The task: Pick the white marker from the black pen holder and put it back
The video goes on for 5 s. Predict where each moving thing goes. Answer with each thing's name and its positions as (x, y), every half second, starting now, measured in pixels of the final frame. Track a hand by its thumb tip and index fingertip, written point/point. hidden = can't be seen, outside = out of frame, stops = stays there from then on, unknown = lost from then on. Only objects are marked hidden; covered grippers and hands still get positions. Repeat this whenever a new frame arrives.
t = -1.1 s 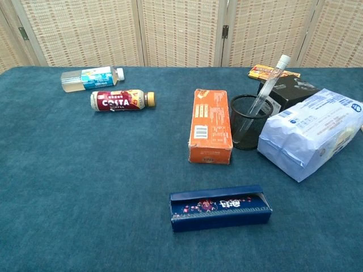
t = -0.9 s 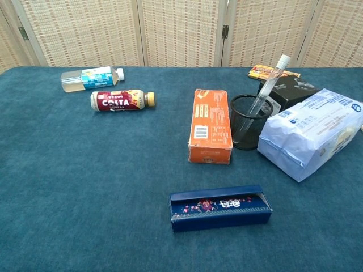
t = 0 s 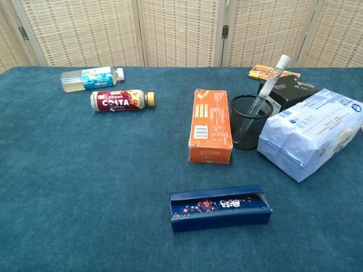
translucent tube-shaped marker with white cap: (263, 97) (263, 97) (263, 97) (248, 98) (244, 105) (247, 110) (247, 110) (247, 110) (246, 110) (244, 109) (245, 100)
robot hand with orange fingertips: outside (321, 70)/(310, 36) (281, 61)/(276, 40) (253, 59)/(242, 35) (246, 60)/(227, 27) (266, 86)/(241, 51) (269, 113)/(246, 82) (257, 119)/(240, 97) (249, 117)/(235, 103) (246, 115)/(236, 99) (247, 104)/(239, 95)

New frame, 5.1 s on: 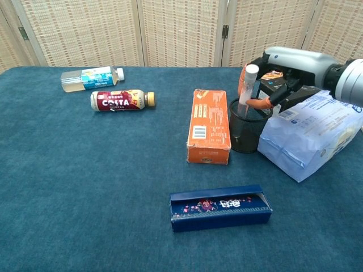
translucent tube-shaped marker with white cap: (245, 97) (283, 60) (319, 45) (339, 47) (341, 47) (339, 46) (336, 41) (295, 49) (265, 75) (262, 93) (268, 100)
robot hand with orange fingertips: (247, 102)/(240, 94) (294, 51)/(286, 44) (336, 30)/(326, 21) (347, 44)/(339, 32) (356, 37)/(347, 25) (361, 27)/(351, 16) (359, 20)/(350, 10) (305, 39)/(301, 28) (266, 73)/(267, 58) (285, 76)/(280, 46) (318, 64)/(306, 15)

